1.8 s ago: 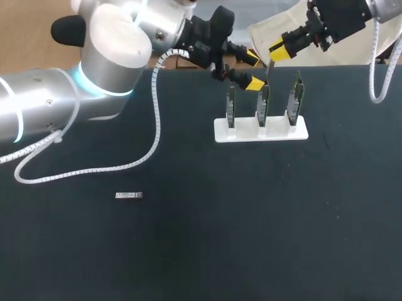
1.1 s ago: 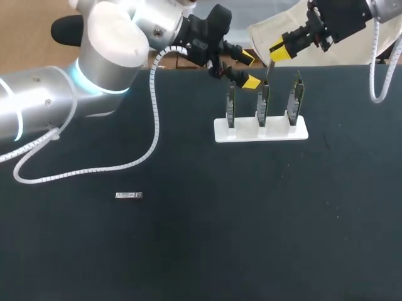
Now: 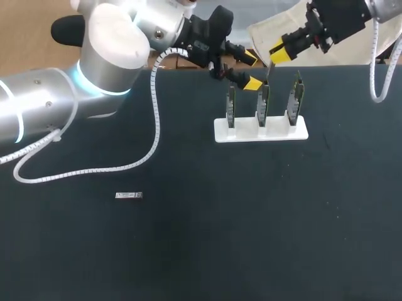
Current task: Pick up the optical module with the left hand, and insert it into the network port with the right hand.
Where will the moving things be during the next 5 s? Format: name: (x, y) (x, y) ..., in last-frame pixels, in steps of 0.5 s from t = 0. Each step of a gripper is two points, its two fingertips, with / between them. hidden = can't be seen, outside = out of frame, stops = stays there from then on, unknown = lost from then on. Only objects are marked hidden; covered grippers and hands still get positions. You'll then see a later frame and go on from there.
small silver optical module: (271, 68) (269, 68) (268, 69) (266, 72) stops
robot's right gripper: (272, 58)/(271, 55) (270, 60)/(269, 56) (269, 60)/(268, 57) (266, 64)/(265, 60) stops

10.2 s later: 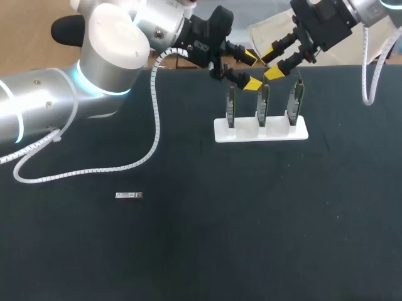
robot's right gripper: (267, 75)/(264, 62) (277, 71)/(272, 51) (291, 58)/(286, 45) (278, 47)/(277, 47) (267, 53)/(267, 53) (262, 56)/(262, 56) (262, 60)/(262, 60) (262, 56)/(262, 56) (264, 56)/(264, 56) (264, 62)/(264, 62) (264, 66)/(264, 66)

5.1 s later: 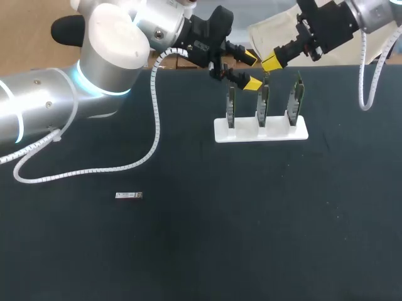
robot's right gripper: (264, 66)/(264, 66) (264, 73)/(264, 73) (263, 74)/(263, 74) (263, 75)/(263, 75) (263, 76)/(263, 76) (263, 75)/(263, 75) (277, 55)/(277, 55) (312, 53)/(312, 53) (317, 64)/(317, 64) (315, 70)/(315, 70) (315, 69)/(315, 69)

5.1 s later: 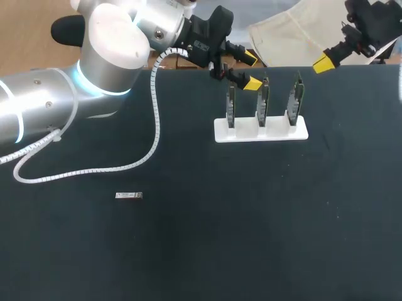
robot's left gripper: (254, 63)/(258, 85) (254, 63)/(258, 85) (254, 63)/(258, 85) (255, 61)/(259, 84) (249, 30)/(251, 59) (202, 20)/(202, 54) (137, 54)/(136, 90) (106, 79)/(106, 115) (105, 83)/(105, 118) (114, 106)/(106, 143) (112, 154)/(102, 191)
robot's right gripper: (314, 69)/(314, 69) (315, 70)/(313, 67) (320, 76)/(309, 62) stops

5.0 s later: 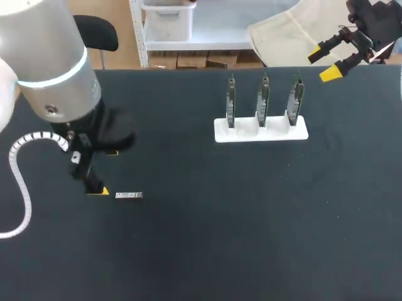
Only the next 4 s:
robot's left gripper: (112, 154)/(102, 191) (111, 170)/(105, 206) (120, 177)/(114, 211) (123, 179)/(120, 212) (123, 180)/(121, 211) (120, 181)/(119, 211) (124, 184)/(122, 214) stops

